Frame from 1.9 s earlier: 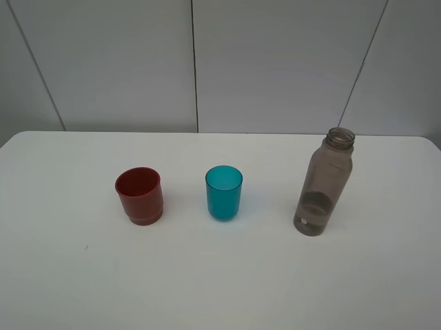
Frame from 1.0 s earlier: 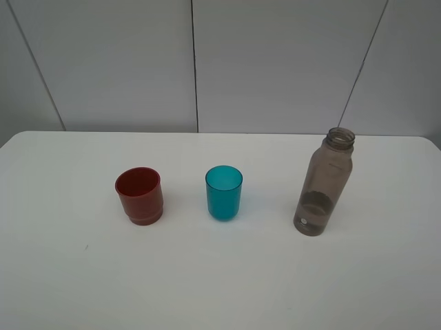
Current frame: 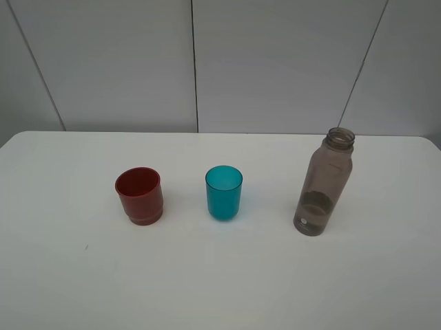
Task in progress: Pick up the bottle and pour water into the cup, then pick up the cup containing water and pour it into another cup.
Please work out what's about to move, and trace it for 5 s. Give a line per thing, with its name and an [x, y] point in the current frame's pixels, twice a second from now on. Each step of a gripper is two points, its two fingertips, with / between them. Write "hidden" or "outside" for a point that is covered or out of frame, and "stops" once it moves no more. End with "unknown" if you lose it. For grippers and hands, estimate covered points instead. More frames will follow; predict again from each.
black robot gripper: outside outside [370, 198]/[369, 189] [333, 212]/[335, 206] [316, 203]/[329, 199] [305, 193]/[338, 182] [293, 184]/[336, 172] [297, 178]/[331, 168] [302, 172]/[330, 168] stops

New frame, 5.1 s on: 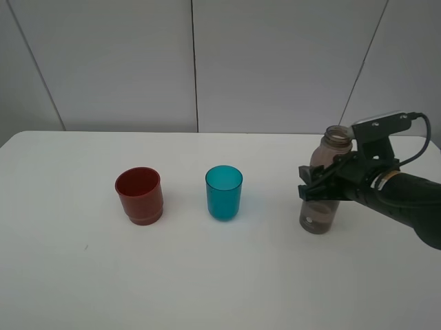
translucent brown bottle: [326, 179] [315, 162] [304, 144] [306, 137] [296, 133] [297, 132] [296, 131] hidden hidden hidden hidden
black robot gripper: [299, 172]/[327, 168] [287, 157]/[315, 151] [276, 145]/[303, 136] [278, 146]/[301, 129] [271, 146]/[289, 121] [276, 150]/[286, 116] [277, 155]/[280, 114] [271, 160]/[270, 117] [273, 160]/[266, 118] [273, 159]/[262, 118] [273, 156]/[260, 115]

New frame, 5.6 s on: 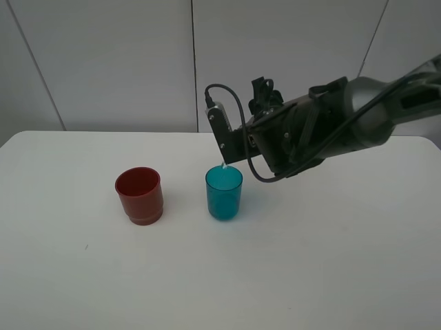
black robot gripper: [273, 153]/[258, 111] [273, 151]/[258, 110] [273, 150]/[258, 108] [274, 149]/[258, 107] [273, 149]/[257, 107] [272, 148]/[254, 107] [271, 149]/[254, 108] [266, 152]/[252, 109] [255, 154]/[256, 107] [252, 133]/[273, 102] [259, 124]/[289, 109]

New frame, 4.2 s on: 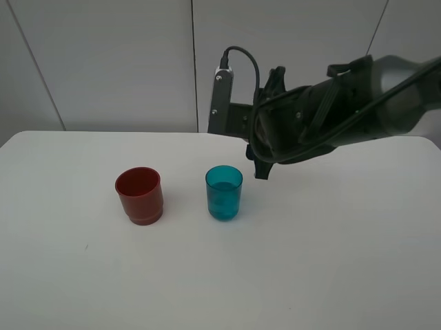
translucent brown bottle: hidden [287, 118] [293, 127] [299, 135] [305, 142] [315, 143] [320, 149] [325, 156] stops
black robot gripper: [249, 153]/[260, 104] [253, 121]/[282, 101] [263, 125]/[294, 114] [272, 131]/[303, 126] [279, 138]/[309, 132] [291, 138]/[320, 132] [296, 143]/[324, 137] [300, 148]/[328, 144] stops

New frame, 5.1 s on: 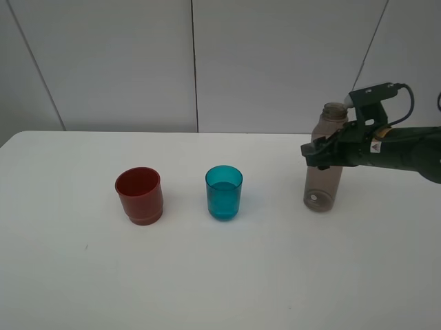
black robot gripper: [301, 149]/[329, 145] [300, 146]/[327, 142] [297, 158]/[327, 151] [297, 157]/[331, 150] [299, 165]/[337, 157] [304, 178]/[343, 167] [310, 181]/[338, 174] [327, 176]/[338, 172] [351, 164]/[352, 157] [317, 162]/[318, 153] [235, 193]/[239, 185]

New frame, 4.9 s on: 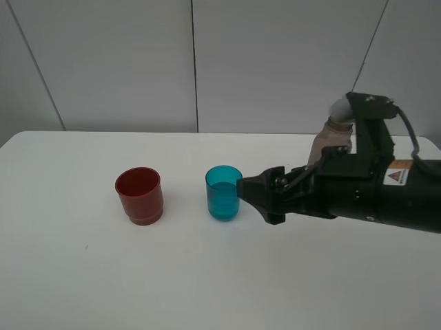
black robot gripper: [237, 190]/[238, 183] [225, 205]/[239, 199] [211, 209]/[243, 199] [206, 198]/[247, 185] [214, 197]/[251, 182] [222, 202]/[255, 183] [219, 206]/[254, 174] [216, 207]/[250, 174] [212, 207]/[246, 175] [207, 207]/[241, 176] [204, 206]/[236, 176]

